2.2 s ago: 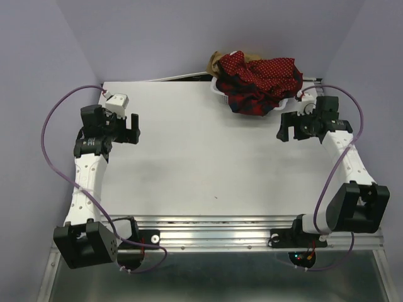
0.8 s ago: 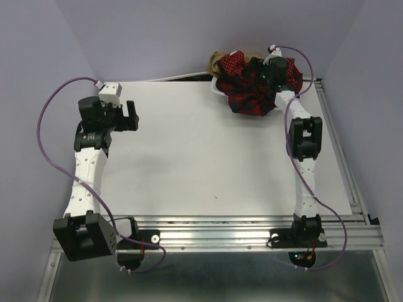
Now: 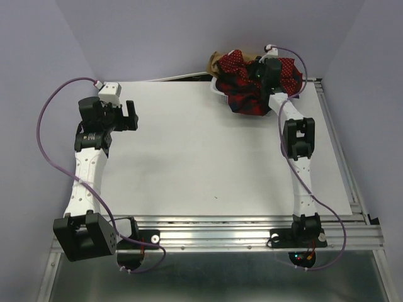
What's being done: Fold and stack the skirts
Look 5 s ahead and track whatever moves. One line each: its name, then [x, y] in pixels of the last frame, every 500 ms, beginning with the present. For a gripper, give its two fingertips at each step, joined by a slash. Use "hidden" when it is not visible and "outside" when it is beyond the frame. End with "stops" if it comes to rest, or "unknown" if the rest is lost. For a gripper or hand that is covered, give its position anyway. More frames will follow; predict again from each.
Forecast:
red polka-dot skirt: [264, 74] [263, 52] [238, 68] [212, 121] [202, 157] [206, 159] [206, 159] [204, 160] [200, 162] [201, 160] [201, 157]
red and dark plaid skirt: [252, 94] [254, 92] [256, 91] [259, 87] stops
robot's left gripper: [116, 115]/[137, 117] [114, 111]/[136, 112] [98, 104]/[120, 104] [99, 106]/[121, 107] [117, 134]/[135, 142] [148, 153]/[159, 160] [165, 159]/[166, 159] [162, 152]/[162, 152] [161, 151]/[161, 151] [159, 148]/[159, 148] [155, 146]/[155, 146]
robot's right gripper: [246, 66]/[246, 66] [263, 9]/[263, 9] [216, 31]/[216, 31] [193, 57]/[193, 57] [216, 147]/[228, 141] [228, 146]/[239, 137] [227, 147]/[236, 137] [207, 171]/[210, 159] [198, 161]/[202, 150] [204, 151]/[204, 151] [214, 143]/[214, 143]

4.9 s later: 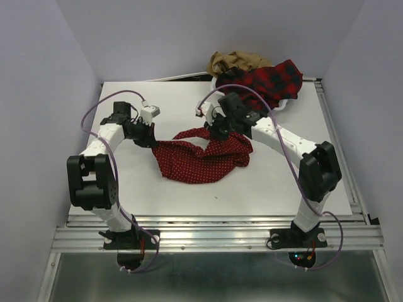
red polka-dot skirt: [203, 157] [195, 157] [196, 112] [188, 117] [177, 116] [169, 104] [187, 132] [194, 139] stops
robot's left gripper: [157, 145]/[157, 145] [147, 145]/[147, 145] [137, 93]/[137, 93] [127, 101]/[127, 101] [128, 94]/[128, 94] [101, 62]/[101, 62] [137, 148]/[146, 163] [142, 148]/[151, 163] [184, 152]/[188, 162] [192, 166]/[193, 169] [197, 175]/[197, 175]
robot's right gripper: [212, 137]/[212, 136] [222, 153]/[222, 153] [235, 73]/[235, 73] [239, 73]/[239, 73] [223, 58]/[223, 58] [215, 44]/[215, 44] [234, 135]/[234, 135] [242, 151]/[249, 137] [238, 148]/[243, 142] [242, 152]/[246, 147] [243, 151]/[247, 147]

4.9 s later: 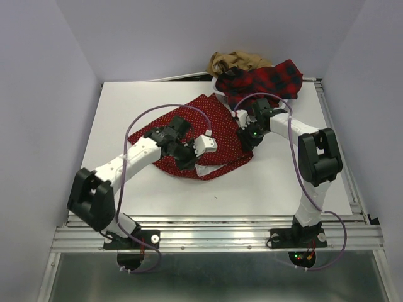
red polka-dot skirt: [195, 138] [197, 150] [198, 153] [197, 148] [194, 145] [192, 144] [190, 142] stops
robot's left gripper: [194, 169]/[194, 169] [194, 195]/[191, 212] [172, 157]/[179, 167] [148, 160]/[155, 167] [154, 131]/[163, 145] [170, 179]/[173, 196] [181, 177]/[179, 195] [195, 195]/[184, 210] [188, 191]/[177, 204] [179, 192]/[179, 192] [183, 191]/[183, 191]
robot's right gripper: [242, 152]/[247, 147] [245, 151]/[250, 145] [247, 152]/[251, 146] [248, 158]/[253, 151] [237, 161]/[243, 150] [243, 162]/[245, 158] [242, 155]/[242, 155] [239, 156]/[239, 156] stops

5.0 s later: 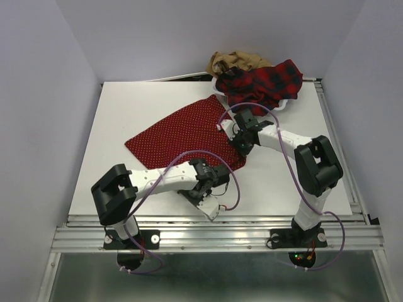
red polka-dot skirt: [188, 142] [188, 142] [188, 144] [188, 147] [188, 148] [190, 150] [192, 150] [190, 146] [187, 145] [186, 145] [190, 152]
robot's left gripper: [183, 191]/[183, 191] [196, 191]/[185, 202] [196, 197]/[184, 206] [184, 201]/[182, 202] [203, 200]/[186, 213] [212, 171]/[206, 190] [156, 152]/[165, 161] [147, 147]/[158, 152] [144, 115]/[158, 121] [142, 131]/[156, 138] [151, 144]/[163, 150]
robot's right gripper: [239, 154]/[239, 154] [239, 155]/[239, 155] [239, 156]/[239, 156] [240, 155]/[240, 155] [241, 154]/[241, 154] [247, 154]/[248, 153] [248, 154]/[251, 153] [242, 163]/[242, 163] [203, 181]/[205, 177] [226, 146]/[228, 143] [233, 171]/[235, 169]

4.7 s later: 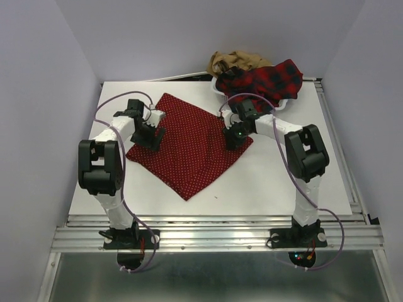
red polka-dot skirt: [188, 146] [192, 156] [196, 166] [198, 170] [198, 170] [196, 167] [192, 162] [188, 158] [185, 160] [184, 167] [184, 167]
robot's left gripper: [145, 145]/[158, 151] [162, 141]/[173, 149] [158, 117]/[171, 126] [150, 122]/[161, 127] [146, 126]/[158, 130] [145, 134]/[154, 137] [150, 139]/[150, 139] [146, 119]/[146, 119] [141, 116]/[141, 116] [141, 147]/[141, 147] [145, 145]/[145, 145]
robot's right gripper: [229, 150]/[231, 148] [228, 197]/[229, 195] [218, 140]/[221, 134] [214, 114]/[217, 108] [212, 118]/[214, 109] [213, 117]/[214, 115] [215, 114]/[215, 114] [218, 107]/[218, 107] [222, 95]/[222, 95] [221, 145]/[221, 145] [219, 144]/[219, 144]

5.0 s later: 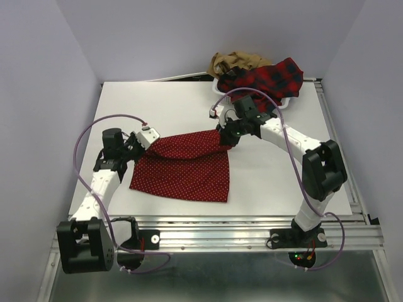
red polka-dot skirt: [184, 167] [182, 171] [181, 172] [181, 172] [180, 171] [179, 164] [181, 159] [182, 154] [182, 151] stops
robot's left gripper: [145, 145]/[145, 145] [142, 157]/[142, 157] [137, 169]/[145, 187] [141, 157]/[146, 165] [138, 148]/[144, 155] [137, 146]/[144, 153] [168, 157]/[173, 166] [192, 143]/[196, 149] [203, 143]/[207, 149] [205, 148]/[205, 148] [209, 145]/[209, 145]
robot's right gripper: [219, 144]/[219, 144] [214, 163]/[214, 163] [216, 192]/[218, 179] [210, 185]/[214, 174] [216, 177]/[217, 174] [209, 134]/[210, 131] [213, 137]/[216, 136] [223, 139]/[224, 140] [222, 142]/[222, 142] [223, 147]/[223, 147] [223, 146]/[223, 146]

